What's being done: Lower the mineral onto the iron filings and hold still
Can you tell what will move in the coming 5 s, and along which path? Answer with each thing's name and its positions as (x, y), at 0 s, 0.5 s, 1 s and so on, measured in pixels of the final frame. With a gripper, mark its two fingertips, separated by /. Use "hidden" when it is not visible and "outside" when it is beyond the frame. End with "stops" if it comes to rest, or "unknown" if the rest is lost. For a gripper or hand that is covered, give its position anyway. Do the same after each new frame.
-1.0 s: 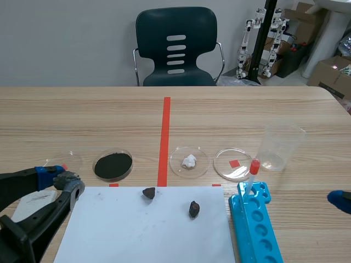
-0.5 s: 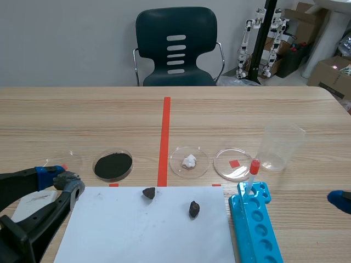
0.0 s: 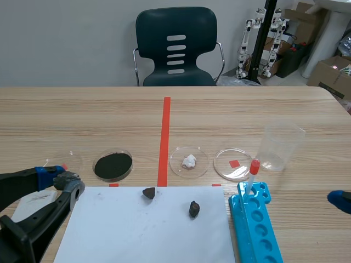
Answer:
dark gray mineral rock: (66, 180) (71, 193) hidden hidden hidden hidden hidden hidden hidden (96, 147) (85, 167)
robot's left gripper: (54, 171)/(65, 178) (57, 183)/(67, 188) (71, 171)/(79, 173) (99, 160)/(106, 161) (100, 160)/(107, 160) (102, 163)/(109, 163) (102, 163)/(109, 163) (102, 163)/(109, 163) (103, 157)/(110, 157) (88, 141)/(96, 142) (67, 155)/(77, 160)

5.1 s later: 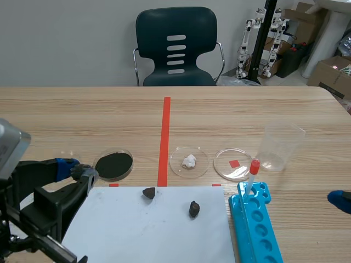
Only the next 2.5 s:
dark gray mineral rock: (82, 172) (80, 197) stops
robot's left gripper: (68, 162)/(78, 168) (67, 187)/(77, 195) stops

